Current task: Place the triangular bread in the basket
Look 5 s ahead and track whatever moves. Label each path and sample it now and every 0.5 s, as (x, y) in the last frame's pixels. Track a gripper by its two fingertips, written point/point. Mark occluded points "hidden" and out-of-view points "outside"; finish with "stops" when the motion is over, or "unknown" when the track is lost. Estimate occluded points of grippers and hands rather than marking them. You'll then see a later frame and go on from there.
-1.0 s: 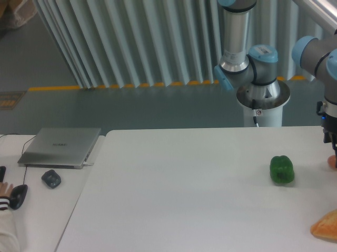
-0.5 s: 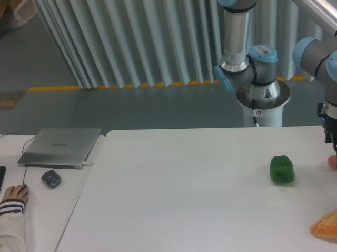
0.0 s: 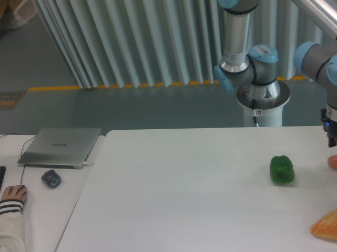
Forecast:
triangular orange-brown bread: (329, 227) (329, 227) (329, 227) (329, 227) (326, 220) (324, 211) (321, 202) hidden hidden hidden hidden
gripper: outside/(335, 147) outside/(326, 175) outside/(336, 196) outside/(335, 202) outside/(336, 210) outside (322, 200)/(320, 199) outside outside outside outside

